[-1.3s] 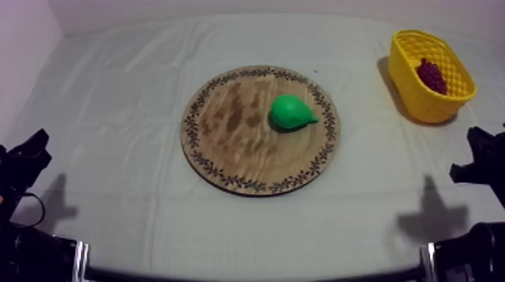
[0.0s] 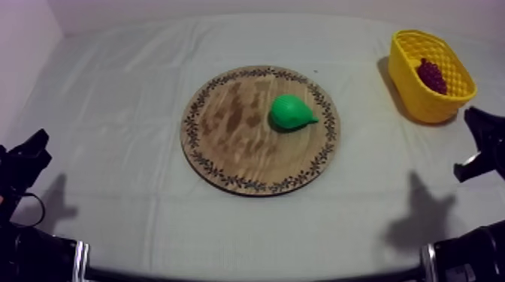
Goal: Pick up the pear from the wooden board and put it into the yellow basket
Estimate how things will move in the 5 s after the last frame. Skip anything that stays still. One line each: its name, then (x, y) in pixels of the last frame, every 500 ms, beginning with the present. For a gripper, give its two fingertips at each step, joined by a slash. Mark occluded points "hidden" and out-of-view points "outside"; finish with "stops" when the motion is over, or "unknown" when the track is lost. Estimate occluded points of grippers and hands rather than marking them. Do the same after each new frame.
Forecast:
green pear: (291, 113) (291, 113) (291, 113) (291, 113) (291, 113) (291, 113) (291, 113) (291, 113) (295, 97) (308, 81) (363, 59)
robot's right gripper: (470, 117)/(471, 117) (452, 39)/(455, 36) outside (316, 33)/(316, 33) (313, 67)/(316, 56) (304, 93)/(311, 49) (298, 116)/(305, 74) (298, 130)/(305, 94) (288, 123)/(294, 96) (300, 81)/(309, 54) (352, 0)/outside

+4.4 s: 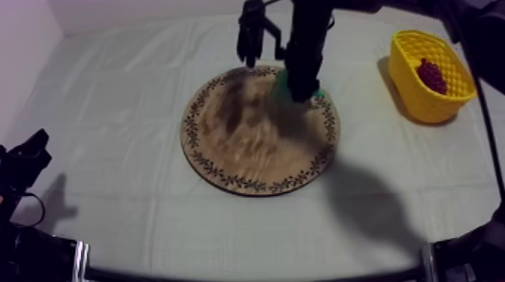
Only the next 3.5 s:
green pear: (297, 85) (352, 63) (406, 42) (446, 33) (428, 74) (423, 88) stops
robot's right gripper: (296, 96)/(304, 70) (337, 15)/outside outside (436, 31)/(462, 28) (422, 60)/(452, 56) (437, 47)/(470, 45) (453, 64)/(484, 57) (453, 129)/(471, 121)

